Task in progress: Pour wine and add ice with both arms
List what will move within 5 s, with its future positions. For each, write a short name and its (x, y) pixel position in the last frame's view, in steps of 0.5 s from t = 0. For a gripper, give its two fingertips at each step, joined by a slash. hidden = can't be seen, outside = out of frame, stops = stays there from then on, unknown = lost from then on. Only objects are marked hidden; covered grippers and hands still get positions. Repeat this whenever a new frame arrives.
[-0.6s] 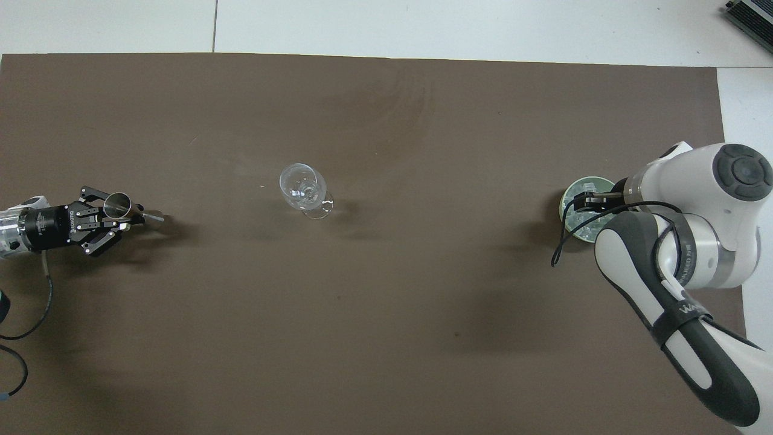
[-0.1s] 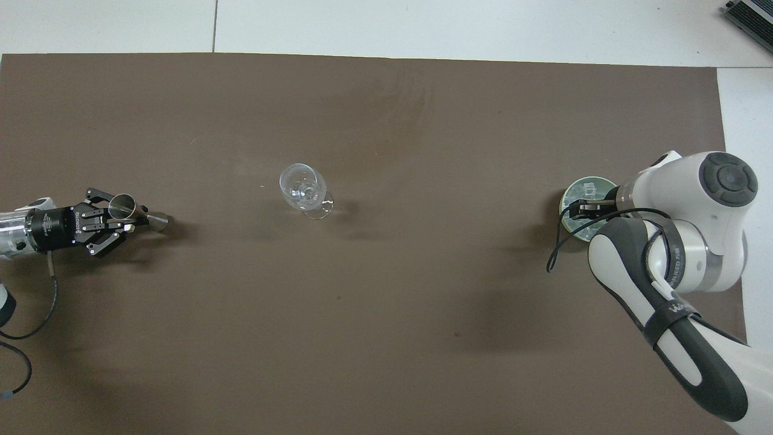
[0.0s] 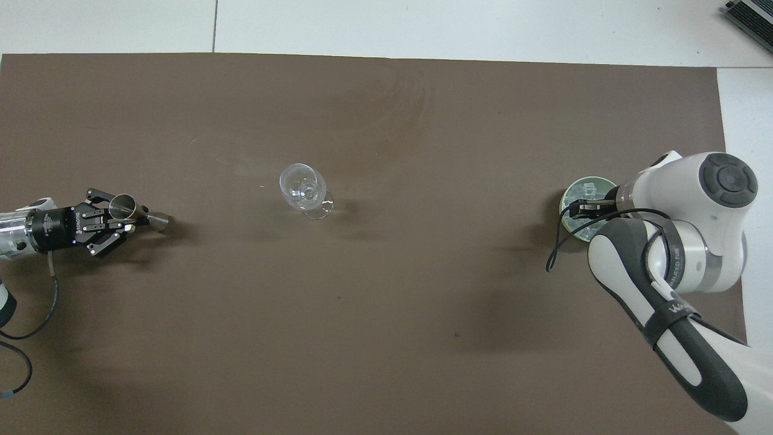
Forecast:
left gripper: (146, 210)/(143, 222) (149, 211)/(145, 224) (151, 211)/(147, 224) (149, 208)/(145, 221) (149, 208)/(145, 221) (152, 207)/(148, 225) (147, 199)/(147, 233) (140, 194)/(140, 237) (123, 189)/(121, 237) (109, 182)/(94, 232) (98, 175)/(66, 221)
right gripper: (592, 209)/(592, 221) (592, 211)/(592, 221) (594, 210)/(594, 218) (599, 194)/(599, 203) (577, 184)/(577, 193) (390, 171)/(388, 181) (328, 189)/(326, 199) (301, 200)/(299, 210) (299, 200)/(298, 209) (300, 194)/(298, 204) (299, 187)/(298, 197)

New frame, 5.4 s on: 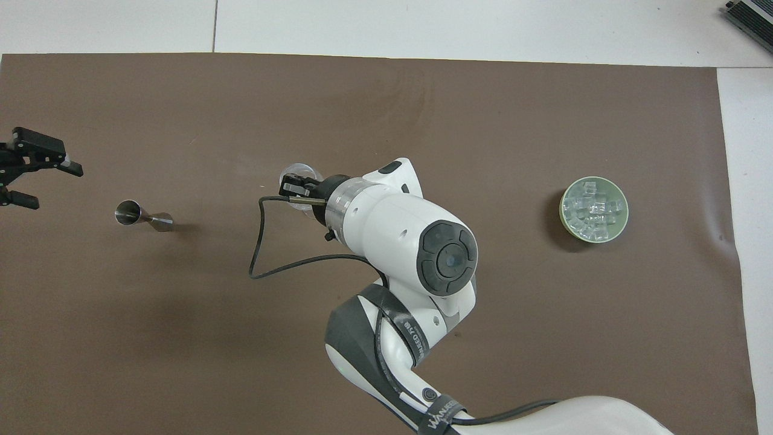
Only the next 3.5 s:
left gripper: (82, 173)/(39, 204) (70, 171)/(68, 180) (71, 176)/(70, 187) (71, 184)/(71, 196) (69, 188)/(68, 200) (72, 191)/(71, 205) stops
right gripper: (298, 184)/(297, 197) (338, 139)/(333, 151) (389, 153)/(385, 166) (579, 214)/(578, 229) (628, 213)/(626, 230) (651, 212)/(649, 229) (665, 206)/(664, 223) (662, 204)/(661, 221)

